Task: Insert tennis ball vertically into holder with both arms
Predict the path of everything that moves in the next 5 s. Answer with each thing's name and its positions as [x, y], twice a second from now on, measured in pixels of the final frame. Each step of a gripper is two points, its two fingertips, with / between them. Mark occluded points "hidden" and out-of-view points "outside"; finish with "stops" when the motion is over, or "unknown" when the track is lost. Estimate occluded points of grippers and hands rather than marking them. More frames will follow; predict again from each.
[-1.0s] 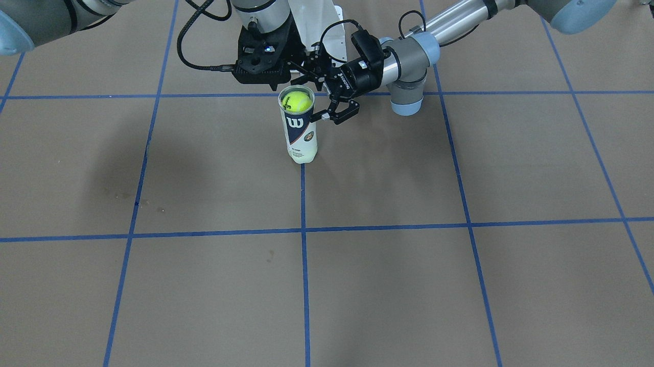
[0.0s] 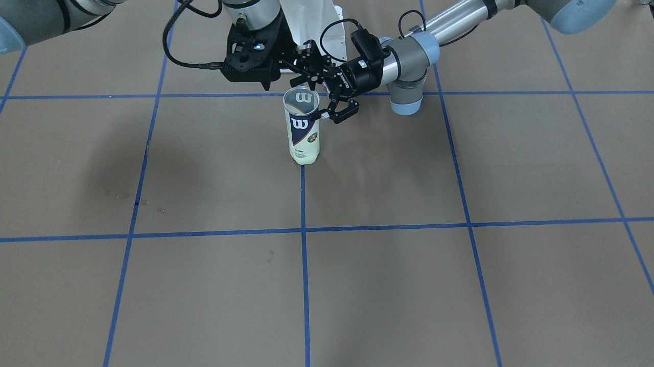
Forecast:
robot's left gripper: [309, 115]/[292, 84] [307, 100]/[288, 66] [331, 116]/[306, 81] [414, 180]/[379, 153] [499, 226]/[458, 210] [600, 229]/[557, 227] outside/[630, 183] outside outside outside/[649, 112] outside/[645, 112]
robot's right gripper: [299, 92]/[258, 92] [242, 121]/[201, 119] [157, 157]/[112, 155] [94, 189]/[44, 189] [20, 220]/outside outside outside outside outside outside outside

